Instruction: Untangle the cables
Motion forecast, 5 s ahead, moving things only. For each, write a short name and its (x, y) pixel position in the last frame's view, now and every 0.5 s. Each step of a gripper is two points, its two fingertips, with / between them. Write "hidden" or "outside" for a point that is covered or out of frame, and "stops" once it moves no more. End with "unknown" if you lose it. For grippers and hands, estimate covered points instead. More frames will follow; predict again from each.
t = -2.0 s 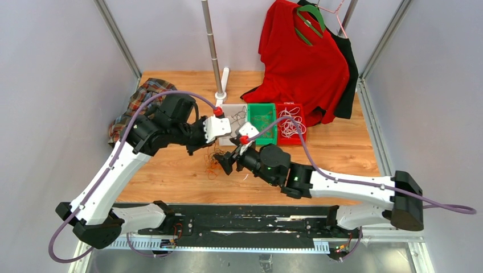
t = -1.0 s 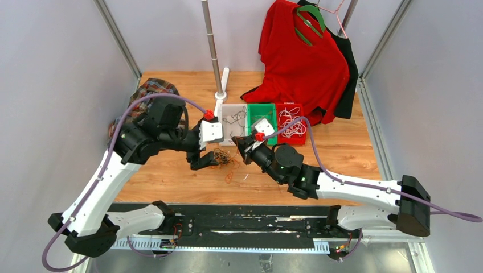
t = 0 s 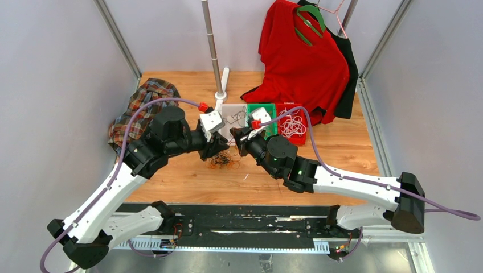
orange cable: (224, 161) (224, 164) (224, 163) (236, 135) (236, 124) (238, 122) (240, 119) (243, 115) (250, 113) (261, 114) (263, 118)
robot's left gripper: (228, 142)/(230, 146) (229, 148)/(229, 148) (229, 144)/(229, 144) (224, 126)/(224, 126) (224, 108)/(224, 108) (225, 103)/(225, 103) (229, 108)/(229, 108) (232, 98)/(232, 98) (247, 86)/(247, 86) (261, 92)/(261, 92) (261, 99)/(261, 99)
robot's right gripper: (230, 129)/(231, 129) (235, 131)/(236, 130) (236, 137)/(240, 134) (245, 156)/(253, 153) (244, 150)/(253, 142) (229, 144)/(239, 130) (218, 138)/(225, 131) (230, 152)/(234, 148) (256, 156)/(267, 150) (291, 139)/(303, 139) (298, 139)/(310, 140)

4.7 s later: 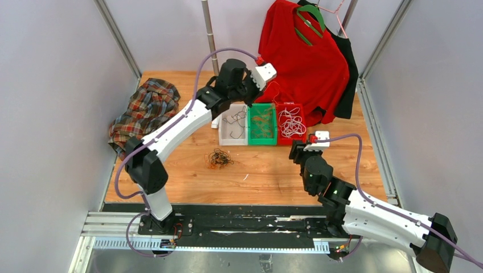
black cable: (220, 158) (220, 158) (220, 158) (220, 158) (220, 158) (220, 158) (220, 158) (220, 158) (222, 153) (232, 157) (233, 154)
orange cable: (264, 114) (263, 120) (262, 125) (262, 126) (262, 126) (262, 126) (262, 126) (262, 126) (262, 126) hidden hidden
orange cable: (218, 160) (218, 160) (218, 160) (218, 160) (218, 160) (219, 161) (219, 161) (219, 159) (221, 150) (229, 148) (230, 143)
robot's left gripper: (263, 94)/(263, 94) (259, 103)/(259, 103) (259, 118)/(259, 118) (256, 110)/(268, 124) (223, 109)/(235, 125) (204, 149)/(209, 163) (204, 150)/(210, 156) (206, 156)/(206, 157) (216, 134)/(216, 134) (224, 124)/(224, 124) (230, 125)/(230, 125)
robot's right gripper: (294, 139)/(306, 139) (299, 138)/(312, 139) (299, 135)/(311, 136) (301, 130)/(313, 131) (295, 125)/(306, 126) (286, 130)/(296, 130) (285, 130)/(293, 130) (286, 130)/(293, 130) (256, 122)/(271, 117) (222, 129)/(235, 118) (222, 127)/(234, 118)

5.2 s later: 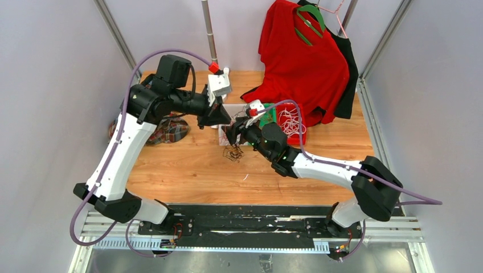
black cable: (233, 153) (225, 158) (223, 150) (224, 153) (223, 154) (224, 144) (228, 154) (238, 169) stops
orange cable: (230, 142) (231, 125) (227, 122) (229, 124) (229, 122) (230, 118) (230, 118) (230, 118) (234, 118) (241, 113) (242, 109)
robot's left gripper: (231, 122)/(231, 122) (223, 98)/(223, 98) (221, 96)/(221, 96) (222, 96)/(222, 96) (223, 97)/(223, 97) (223, 98)/(223, 98) (221, 97)/(221, 97) (218, 88)/(218, 88) (226, 89)/(226, 89) (237, 82)/(237, 82) (241, 78)/(241, 78)
robot's right gripper: (222, 126)/(235, 119) (238, 148)/(248, 143) (242, 144)/(254, 138) (231, 140)/(243, 129) (216, 151)/(226, 138) (215, 143)/(224, 134) (221, 145)/(222, 144) (236, 163)/(237, 163) (236, 158)/(248, 150) (253, 147)/(268, 141) (270, 140)/(287, 137)

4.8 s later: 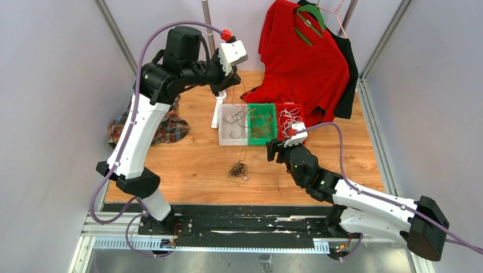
black cable: (239, 169) (239, 169) (239, 169) (239, 170) (239, 170) (239, 170) (239, 170) (239, 174) (241, 180) (242, 180) (244, 178)
orange cable: (244, 110) (241, 107) (239, 104) (238, 102) (237, 101) (237, 101) (237, 101) (234, 84) (219, 36) (231, 55) (251, 81)
robot's left gripper: (241, 81)/(241, 81) (238, 73)/(238, 73) (229, 71)/(229, 71) (229, 71)/(229, 71) (227, 71)/(227, 71) (227, 71)/(227, 71) (227, 71)/(227, 71) (222, 54)/(222, 54) (202, 14)/(202, 14) (219, 31)/(219, 31) (249, 53)/(249, 53)
robot's right gripper: (268, 141)/(284, 138) (260, 144)/(277, 138) (240, 151)/(255, 144) (233, 157)/(246, 151) (231, 163)/(241, 157) (232, 163)/(239, 159) (233, 165)/(239, 162) (237, 170)/(240, 168) (238, 176)/(242, 174) (236, 175)/(247, 168) (252, 147)/(266, 141)

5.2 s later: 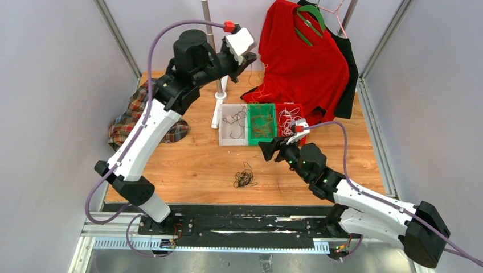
orange cable: (257, 90) (259, 100) (260, 111) (261, 120) (262, 124) stops
robot's left gripper: (257, 57)/(257, 57) (266, 65)/(266, 65) (265, 88)/(265, 88) (264, 98)/(264, 98) (264, 111)/(264, 111) (264, 104)/(269, 115) (250, 92)/(260, 111) (215, 98)/(229, 115) (211, 122)/(223, 139) (233, 154)/(237, 174) (249, 163)/(249, 176)
robot's right gripper: (259, 142)/(273, 137) (274, 137)/(288, 135) (281, 138)/(296, 136) (285, 138)/(300, 137) (287, 138)/(302, 138) (288, 136)/(303, 136) (289, 135)/(304, 134) (283, 138)/(302, 136) (278, 142)/(295, 139) (282, 142)/(297, 140) (283, 143)/(296, 142)

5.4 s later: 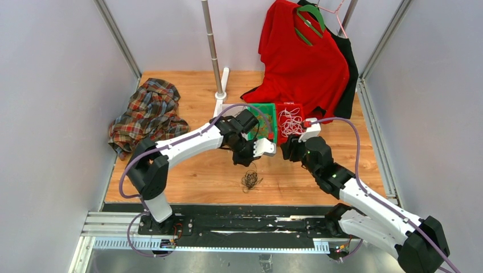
black cable: (251, 179) (247, 170) (240, 162) (230, 158) (236, 156) (240, 154) (240, 154) (240, 153) (240, 150) (239, 146) (239, 139)
robot's left gripper: (249, 166)/(249, 166) (240, 155)/(240, 155) (238, 153)/(238, 153) (238, 153)/(238, 153) (240, 148)/(240, 148) (235, 137)/(238, 151) (233, 145)/(234, 160) (237, 151)/(237, 153) (235, 149)/(235, 149) (236, 148)/(236, 148) (233, 143)/(233, 143)
robot's right gripper: (282, 144)/(292, 143) (263, 152)/(275, 147) (246, 166)/(256, 158) (236, 162)/(245, 155) (232, 156)/(239, 151) (239, 152)/(239, 151) (239, 148)/(240, 147) (236, 149)/(236, 148) (242, 145)/(245, 141) (240, 141)/(246, 137) (249, 131)/(250, 130)

